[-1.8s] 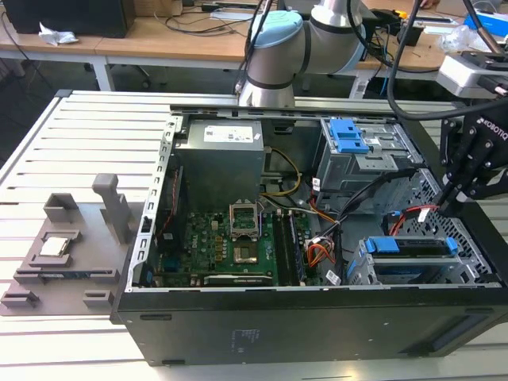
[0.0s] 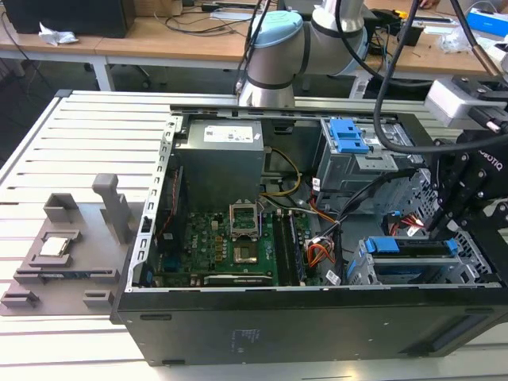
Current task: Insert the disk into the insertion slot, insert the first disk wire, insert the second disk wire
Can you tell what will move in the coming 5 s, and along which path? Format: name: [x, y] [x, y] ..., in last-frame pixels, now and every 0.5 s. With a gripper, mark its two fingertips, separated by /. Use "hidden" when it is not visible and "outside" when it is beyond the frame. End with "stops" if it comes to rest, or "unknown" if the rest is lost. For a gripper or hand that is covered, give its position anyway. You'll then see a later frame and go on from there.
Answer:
gripper: [439, 230]/[442, 234] [438, 229]/[441, 234] [434, 227]/[437, 232] [431, 231]/[434, 235] [429, 232]/[432, 237] [429, 233]/[431, 237] [429, 233]/[432, 238] [429, 234]/[431, 239] [428, 236]/[430, 240] [426, 234]/[431, 243] [429, 229]/[435, 239]

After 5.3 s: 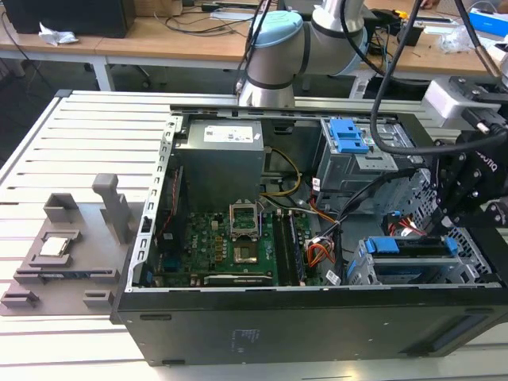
gripper: [434, 225]/[440, 234] [446, 221]/[446, 221] [446, 220]/[446, 221] [446, 220]/[446, 220] [446, 220]/[446, 220] [441, 212]/[450, 226] [437, 210]/[446, 223] [429, 207]/[437, 220] [420, 205]/[428, 217] [413, 201]/[421, 213] [404, 198]/[412, 210]

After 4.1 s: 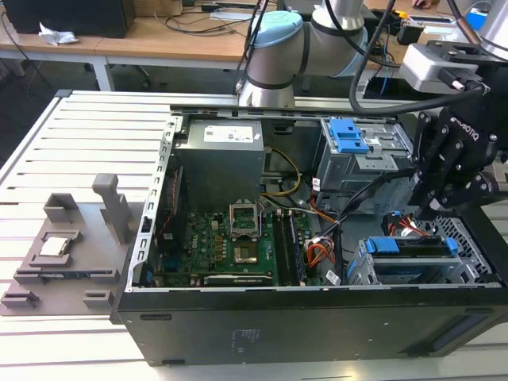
gripper: [418, 204]/[426, 217] [412, 200]/[420, 213] [402, 198]/[409, 210] [392, 200]/[400, 212] [393, 204]/[401, 216] [390, 202]/[398, 213] [388, 205]/[397, 216] [390, 209]/[398, 220] [390, 212]/[398, 223] [390, 213]/[398, 223] [394, 218]/[396, 220]

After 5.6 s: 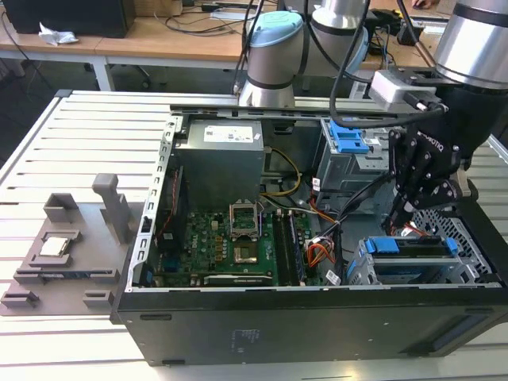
blue SATA data cable: [391, 225] [394, 228] [397, 230] [400, 231] [402, 233] [404, 234] stops
gripper: [399, 216]/[401, 218] [403, 223]/[405, 226] [408, 232]/[410, 235] [410, 230]/[412, 233] [412, 231]/[414, 234] [415, 232]/[417, 235] stops

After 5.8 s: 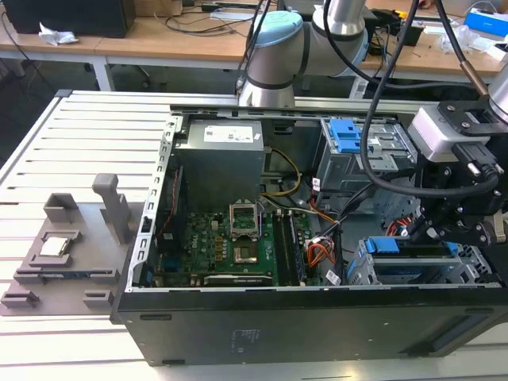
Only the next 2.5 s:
gripper: [420, 233]/[422, 236] [420, 235]/[422, 238] [419, 238]/[421, 241] [419, 234]/[424, 243] [425, 228]/[427, 232] [431, 223]/[431, 223]

